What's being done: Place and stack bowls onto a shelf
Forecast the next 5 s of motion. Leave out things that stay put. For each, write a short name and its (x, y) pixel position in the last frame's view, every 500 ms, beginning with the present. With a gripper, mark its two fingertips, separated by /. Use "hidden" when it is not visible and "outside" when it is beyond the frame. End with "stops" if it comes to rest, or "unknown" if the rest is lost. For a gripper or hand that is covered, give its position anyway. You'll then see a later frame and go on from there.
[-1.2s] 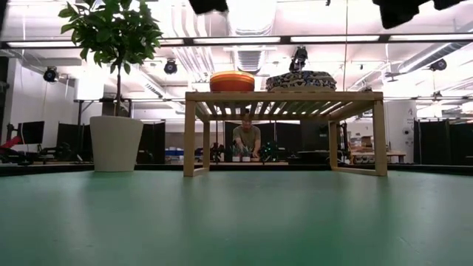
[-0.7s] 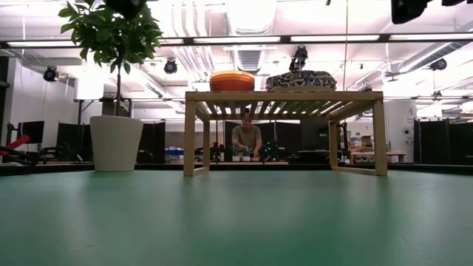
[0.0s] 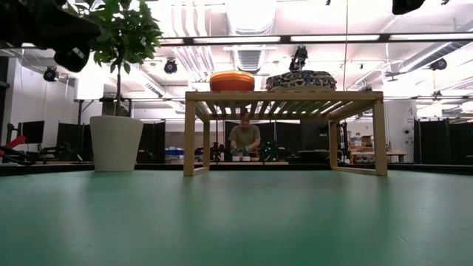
robot's left gripper: (102, 32)/(102, 32) (106, 63)/(106, 63) (104, 57)/(104, 57) (105, 56)/(105, 56) (106, 60)/(106, 60) stops
robot's right gripper: outside outside outside (430, 2)/(411, 12) (445, 34)/(421, 44) (445, 45)/(421, 54) stops

